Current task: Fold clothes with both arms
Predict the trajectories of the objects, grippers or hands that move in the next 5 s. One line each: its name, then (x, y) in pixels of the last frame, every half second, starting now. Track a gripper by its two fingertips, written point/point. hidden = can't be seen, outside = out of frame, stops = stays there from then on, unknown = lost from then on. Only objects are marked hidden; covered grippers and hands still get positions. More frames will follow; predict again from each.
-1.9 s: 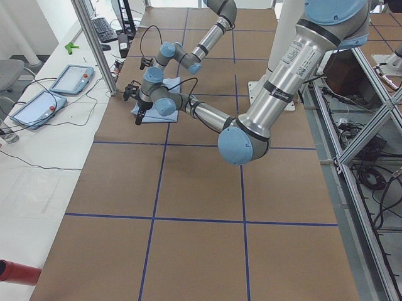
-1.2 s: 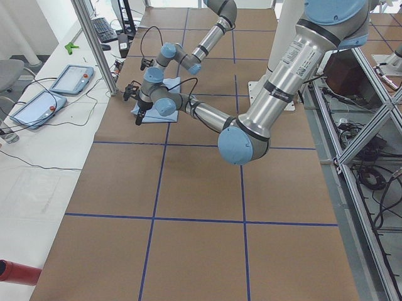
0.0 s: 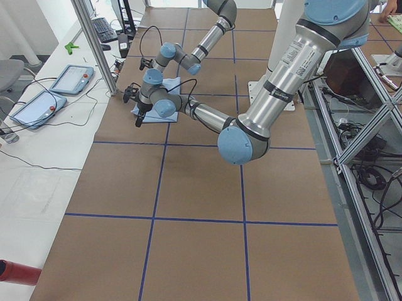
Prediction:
robot's right gripper: (144, 91)/(144, 89) (144, 92)/(145, 86) (151, 86)/(152, 78) (163, 82)/(164, 74) (168, 82)/(169, 73) (172, 83)/(173, 74) (174, 84)/(175, 76) (175, 83)/(175, 81) (176, 82)/(176, 82) (178, 83)/(179, 78) (180, 83)/(181, 75)

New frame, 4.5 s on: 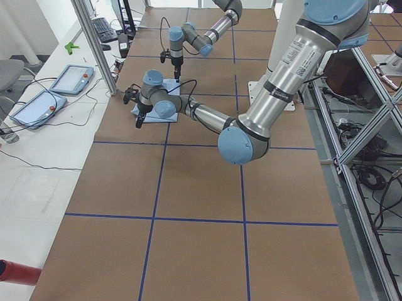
light blue folded shirt: (159, 101) (159, 101) (159, 101) (159, 101) (170, 91) (181, 80) (185, 77) (188, 76) stops
robot's left gripper: (138, 127)/(143, 115) (138, 128)/(143, 115) (138, 128)/(143, 115) (138, 128)/(143, 116) (138, 128)/(143, 115) (138, 126)/(143, 113) (138, 123)/(143, 110) (138, 120)/(143, 108) stops
robot's right gripper: (178, 83)/(179, 77) (180, 83)/(181, 76) (180, 83)/(181, 78) (181, 81)/(181, 81) (185, 77)/(185, 77) (200, 63)/(200, 62) (209, 56)/(209, 55) (199, 63)/(199, 57) (183, 67)/(184, 59) (175, 72)/(176, 65) (175, 72)/(175, 68)

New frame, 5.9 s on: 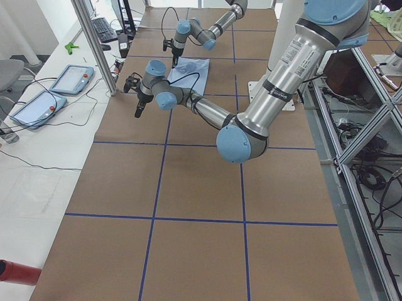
robot's left gripper: (137, 117)/(142, 105) (137, 117)/(142, 105) (137, 117)/(142, 105) (137, 117)/(142, 105) (137, 116)/(142, 104) (137, 116)/(142, 104) (137, 116)/(142, 104) (137, 116)/(142, 104) (131, 120)/(137, 108) (126, 152)/(135, 138) (136, 200)/(149, 183)
robot's right gripper: (173, 69)/(173, 69) (172, 68)/(172, 67) (174, 70)/(174, 66) (175, 71)/(175, 68) (175, 70)/(175, 70) (171, 67)/(171, 67) (167, 64)/(167, 64) (164, 64)/(164, 62) (163, 49)/(163, 43) (174, 25)/(173, 18) (191, 12)/(189, 7)

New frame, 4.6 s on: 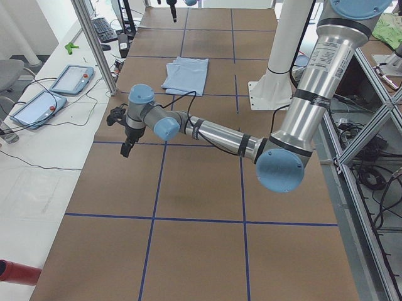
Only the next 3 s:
robot's left gripper: (126, 167)/(137, 152) (146, 211)/(158, 192) (161, 225)/(170, 204) (176, 222)/(182, 201) (182, 218)/(189, 196) stops
robot's right gripper: (179, 19)/(178, 13) (194, 11)/(192, 7) (198, 11)/(196, 7) stops

